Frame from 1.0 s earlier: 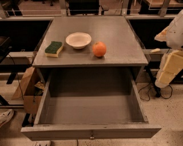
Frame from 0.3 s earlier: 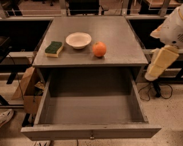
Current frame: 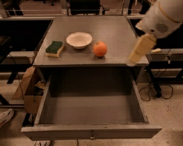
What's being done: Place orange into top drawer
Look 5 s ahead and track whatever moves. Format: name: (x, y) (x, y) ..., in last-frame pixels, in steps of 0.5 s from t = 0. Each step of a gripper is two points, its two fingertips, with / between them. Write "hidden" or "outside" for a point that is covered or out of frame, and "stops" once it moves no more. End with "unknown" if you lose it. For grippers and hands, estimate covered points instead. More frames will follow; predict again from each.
orange: (99, 49) (99, 49) (99, 49) (99, 49) (99, 49) (95, 50) (94, 50) (96, 48) (98, 47) (113, 52) (120, 71)
robot gripper with yellow fingers: (130, 64)/(133, 56) (109, 48)/(112, 41) (97, 42)/(100, 35) (92, 49)/(95, 42) (87, 59)/(91, 49) (84, 60)/(89, 49) (86, 59)/(90, 48) (90, 57)/(92, 46) (94, 55)/(95, 45) (109, 61)/(110, 50) (117, 82)/(117, 69)

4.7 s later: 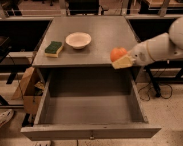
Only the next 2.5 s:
orange: (119, 56) (121, 79) (118, 98) (116, 109) (120, 107) (120, 110)
robot gripper with yellow fingers: (114, 66)/(115, 54) (119, 90)/(118, 77) (118, 108)/(116, 96) (115, 118)/(115, 106) (119, 117)/(118, 105) (120, 115)/(121, 106)

